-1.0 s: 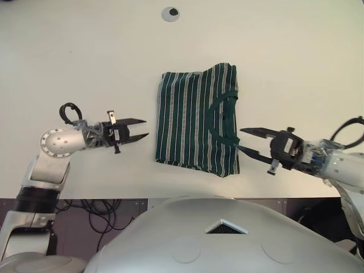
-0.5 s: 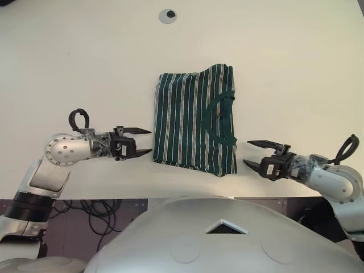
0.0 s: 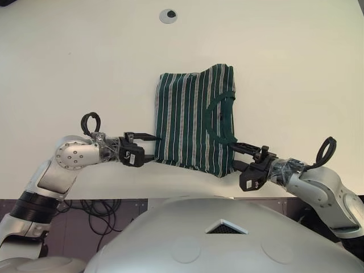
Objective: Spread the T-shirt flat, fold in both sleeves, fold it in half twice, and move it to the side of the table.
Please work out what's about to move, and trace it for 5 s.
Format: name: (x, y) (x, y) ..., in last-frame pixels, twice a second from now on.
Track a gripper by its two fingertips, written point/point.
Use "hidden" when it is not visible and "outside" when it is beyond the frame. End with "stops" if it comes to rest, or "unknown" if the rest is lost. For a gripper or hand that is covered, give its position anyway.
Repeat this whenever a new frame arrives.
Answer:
green striped T-shirt: (196, 121) (196, 121) (188, 135) (191, 120) (191, 108) (189, 99) (189, 97) (188, 98) (187, 99) (198, 107) (201, 109)
left gripper: (162, 139)/(159, 158) (167, 147)/(163, 161) (160, 166)/(159, 173) (158, 121)/(157, 128) (155, 90)/(157, 97) (150, 68)/(159, 74) (156, 54)/(164, 60) (173, 70)/(176, 75) (164, 70)/(166, 74) (150, 44)/(153, 46) (150, 42)/(152, 44)
right gripper: (227, 144)/(229, 163) (224, 155)/(227, 165) (226, 168)/(227, 173) (232, 135)/(232, 143) (232, 114)/(231, 121) (228, 102)/(226, 105) (245, 70)/(239, 74) (200, 103)/(198, 106) (197, 117)/(196, 120) (213, 100)/(212, 103) (177, 82)/(175, 85)

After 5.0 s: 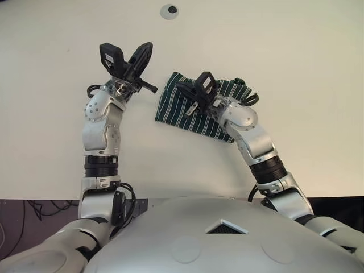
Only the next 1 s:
green striped T-shirt: (201, 109) (263, 96) (330, 100)
right gripper: (177, 82)/(175, 85) (250, 71)/(247, 73) (326, 67)/(324, 68)

